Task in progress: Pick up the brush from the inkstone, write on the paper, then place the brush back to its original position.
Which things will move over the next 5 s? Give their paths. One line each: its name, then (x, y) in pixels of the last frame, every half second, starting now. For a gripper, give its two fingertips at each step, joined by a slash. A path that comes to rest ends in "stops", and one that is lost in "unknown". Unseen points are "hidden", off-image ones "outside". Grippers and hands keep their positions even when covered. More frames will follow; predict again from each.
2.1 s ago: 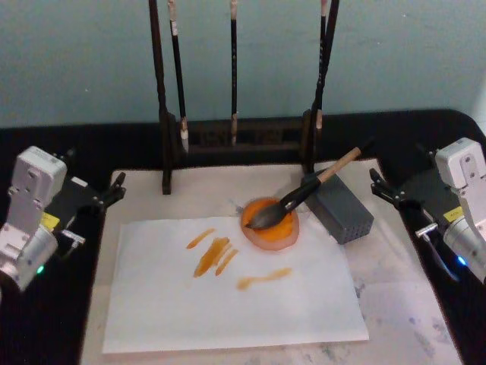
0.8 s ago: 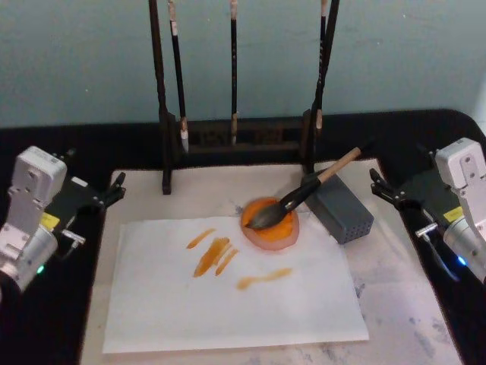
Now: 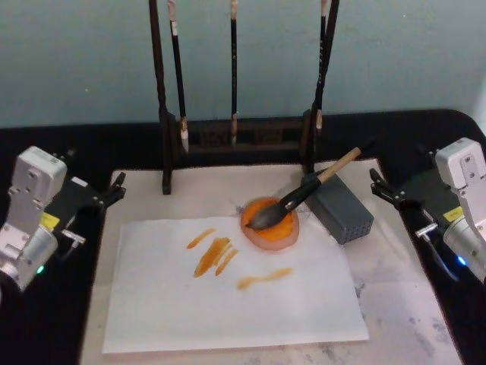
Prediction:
robot's right gripper: (373, 169)/(416, 144) (380, 155)/(426, 134) (387, 152)/(424, 151) (387, 150)/(414, 162) (371, 141)/(395, 156) (359, 133)/(379, 154) (347, 137)/(365, 159) (339, 142)/(360, 161) (339, 137)/(360, 156) (341, 138)/(359, 155) (346, 143)/(354, 151)

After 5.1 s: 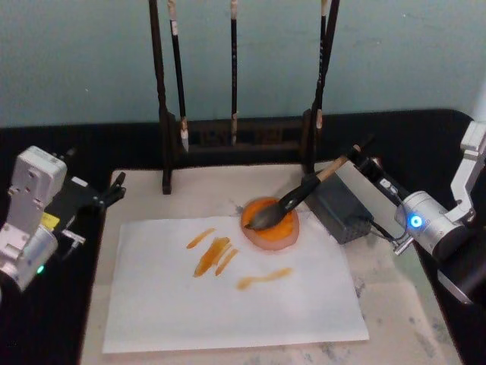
large calligraphy brush with wooden handle: (305, 188) (305, 187) (312, 175) (320, 161) (315, 159) (293, 166) (279, 185) (265, 205) (256, 221) (266, 218) (269, 213)
robot's right gripper: (347, 144)/(354, 150) (348, 145)/(352, 148) (347, 129)/(351, 132) (354, 103)/(358, 106) (344, 84)/(350, 84) (298, 100)/(305, 96) (256, 121)/(263, 114) (245, 140)/(252, 133) (254, 151)/(260, 144) (273, 150)/(279, 144) (277, 144)/(284, 137)

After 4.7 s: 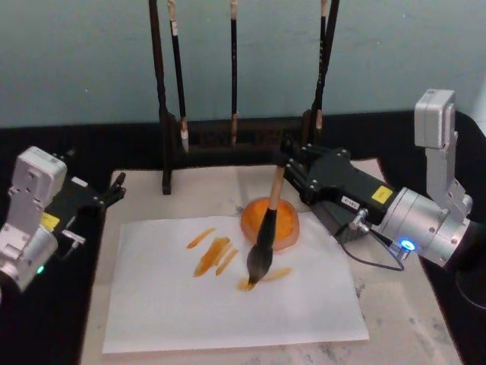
large calligraphy brush with wooden handle: (270, 216) (269, 211) (255, 211) (239, 222) (245, 225) (254, 219) (258, 212) (263, 201) (271, 182) (283, 168) (295, 160)
robot's right gripper: (277, 147)/(283, 141) (272, 141)/(278, 135) (255, 138)/(262, 131) (237, 150)/(243, 145) (251, 156)/(258, 150) (263, 150)/(270, 144) (270, 143)/(277, 138) (266, 128)/(272, 123) (281, 105)/(287, 102) (320, 81)/(325, 83) (346, 89)/(350, 93)

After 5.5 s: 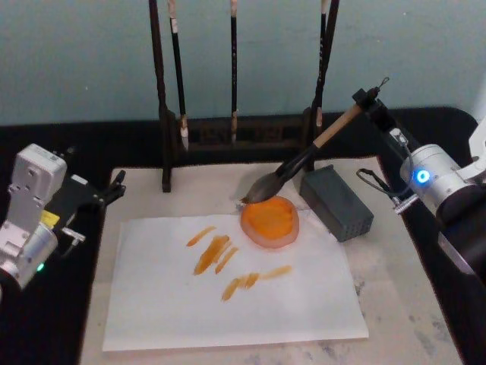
large calligraphy brush with wooden handle: (308, 151) (307, 165) (312, 173) (313, 176) (312, 183) (312, 189) (315, 191) (317, 191) (318, 189) (318, 191) (319, 194)
robot's right gripper: (363, 94)/(367, 100) (364, 114)/(368, 119) (376, 126)/(379, 132) (379, 135)/(382, 141) (376, 143)/(378, 149) (378, 150)/(381, 156) (380, 153)/(382, 160) (382, 156)/(385, 163) (383, 154)/(386, 161) (381, 152)/(386, 162) (377, 144)/(389, 169)

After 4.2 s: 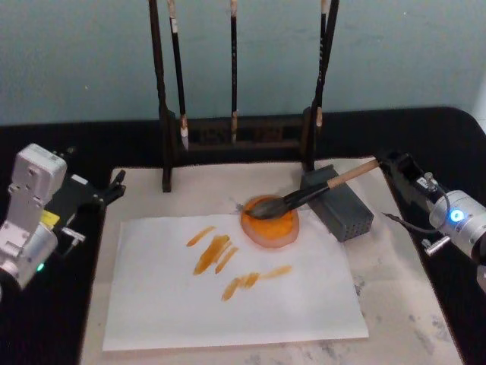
large calligraphy brush with wooden handle: (318, 189) (319, 192) (319, 196) (320, 200) (320, 202) (323, 207) (323, 209) stops
robot's right gripper: (383, 154)/(386, 161) (380, 148)/(387, 165) (377, 143)/(391, 173) (385, 146)/(401, 180) (392, 146)/(409, 181) (393, 126)/(423, 153) (365, 117)/(406, 124) (339, 114)/(383, 107) (332, 108)/(375, 102) stops

